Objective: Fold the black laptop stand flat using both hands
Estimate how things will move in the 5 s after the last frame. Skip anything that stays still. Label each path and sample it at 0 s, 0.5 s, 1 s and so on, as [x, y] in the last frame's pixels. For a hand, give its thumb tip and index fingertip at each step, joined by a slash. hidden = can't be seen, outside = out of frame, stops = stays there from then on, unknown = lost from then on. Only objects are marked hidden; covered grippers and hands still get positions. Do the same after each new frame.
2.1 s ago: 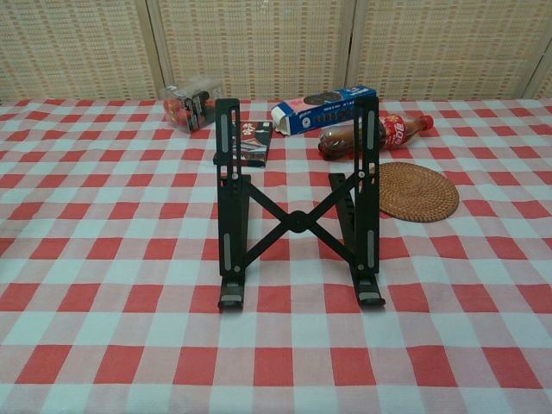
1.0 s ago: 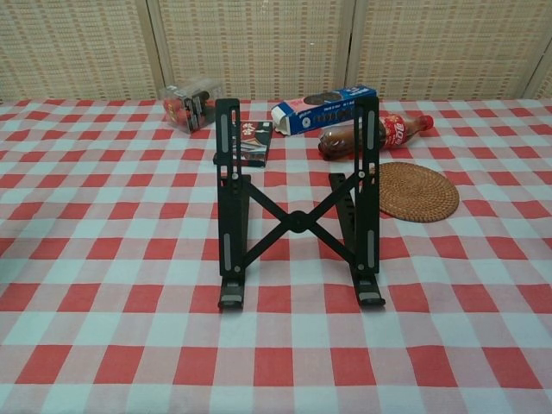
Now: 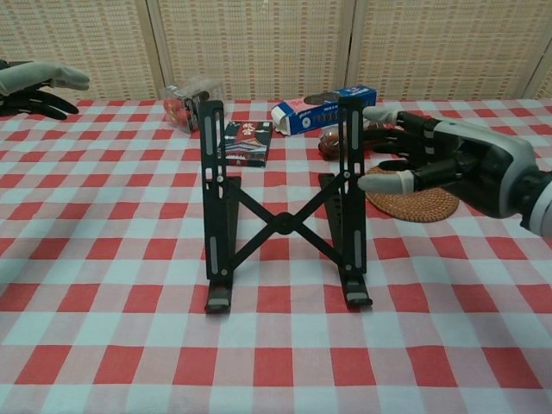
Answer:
black folding laptop stand: [285, 214] [254, 222] [240, 227] [232, 230] [226, 236] [224, 245] [223, 249] stops
left robot hand: [57, 71]/[89, 85] [68, 79]/[105, 103] [99, 84]/[135, 121] [133, 84]/[167, 134] [98, 82]/[148, 138] [90, 136]/[139, 170] [93, 147]/[140, 172] [97, 153]/[141, 173] [102, 185]/[141, 178] [118, 246]/[148, 207] [149, 274]/[162, 243]
right robot hand: [359, 183]/[362, 113] [352, 191]/[351, 117] [343, 193]/[339, 119] [308, 190]/[308, 121] [328, 222]/[283, 124] [327, 248]/[279, 144] [315, 291]/[274, 191] [324, 287]/[285, 201] [338, 267]/[296, 184] [365, 138]/[323, 66] [369, 148]/[328, 78]

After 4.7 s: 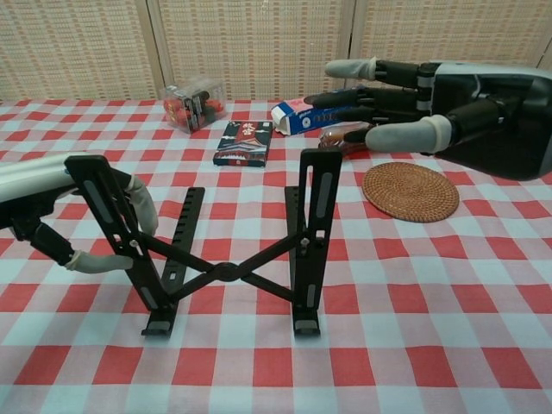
black folding laptop stand: [223, 252] [223, 252] [223, 252] [223, 252] [223, 252] [222, 249] [219, 246] [216, 244] [215, 241] stops
left robot hand: [133, 262]/[152, 231] [160, 281]/[168, 250] [163, 284]/[166, 257] [163, 284]/[164, 260] [161, 284]/[163, 262] [160, 282]/[163, 263] [157, 279]/[161, 262] [155, 277]/[160, 260] [153, 273]/[159, 258] stops
right robot hand: [366, 139]/[325, 69] [371, 154]/[329, 84] [373, 160]/[332, 89] [374, 164]/[333, 94] [373, 167]/[332, 97] [378, 175]/[335, 102] [377, 211]/[341, 151] [357, 254]/[332, 213] [324, 269]/[311, 238] [309, 263]/[302, 239] [300, 262]/[296, 239]

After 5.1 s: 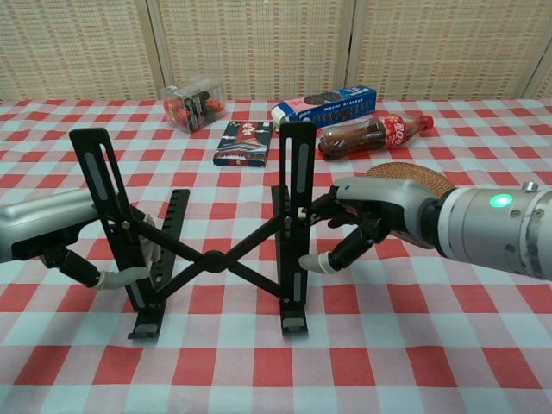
black folding laptop stand: [212, 241] [212, 241] [216, 242] [219, 237] [228, 253] stops
left robot hand: [150, 272]/[156, 257] [150, 272]/[156, 257] [153, 250]/[174, 235] [117, 216]/[146, 170] [93, 196]/[129, 132] [111, 194]/[156, 123] [138, 211]/[187, 147] [147, 223]/[195, 163] [149, 227]/[195, 167] [152, 227]/[196, 167] [156, 230]/[199, 169]
right robot hand: [299, 261]/[295, 239] [297, 267]/[293, 239] [292, 260]/[273, 211] [277, 217]/[275, 142] [285, 162]/[295, 80] [326, 204]/[272, 92] [340, 247]/[262, 145] [339, 267]/[257, 177] [330, 275]/[250, 193] [315, 278]/[237, 197] [307, 279]/[230, 198]

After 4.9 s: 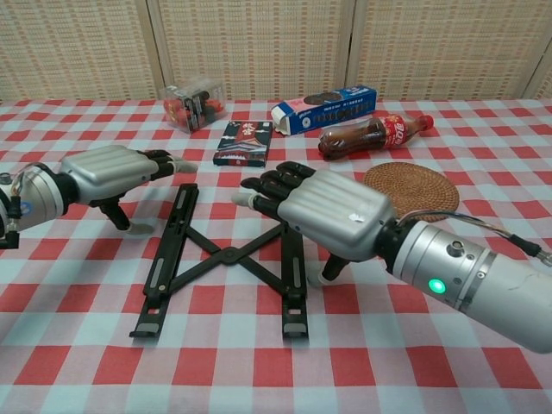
black folding laptop stand: [228, 255] [225, 255] [225, 254] [224, 255] [221, 259] [221, 260] [221, 260] [221, 260] [222, 260] [218, 262] [214, 263]
left robot hand: [154, 229]/[198, 168] [160, 231]/[204, 170] [166, 233]/[210, 171] [176, 235]/[219, 172] [176, 231]/[216, 166] [122, 208]/[160, 140] [99, 203]/[136, 134] [89, 201]/[123, 132] [86, 201]/[120, 131] [87, 201]/[121, 131] [83, 197]/[115, 126]
right robot hand: [308, 279]/[231, 198] [304, 279]/[226, 198] [297, 278]/[219, 196] [281, 274]/[203, 190] [266, 277]/[188, 191] [282, 282]/[181, 221] [278, 278]/[168, 244] [271, 290]/[160, 269] [267, 291]/[165, 276] [255, 285]/[168, 270] [250, 267]/[173, 240]

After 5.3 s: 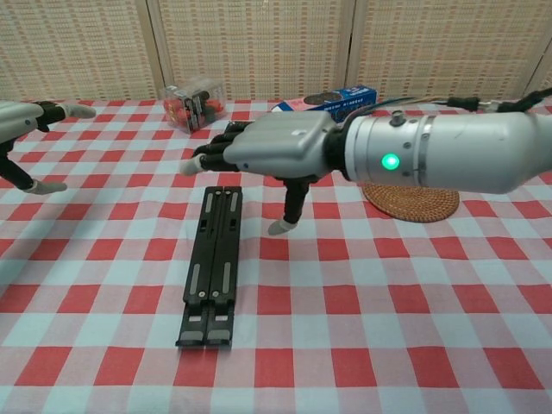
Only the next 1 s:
left robot hand: [66, 186]/[96, 113] [0, 160]/[4, 88] outside
right robot hand: [269, 231]/[181, 169] [450, 149]/[405, 69] outside

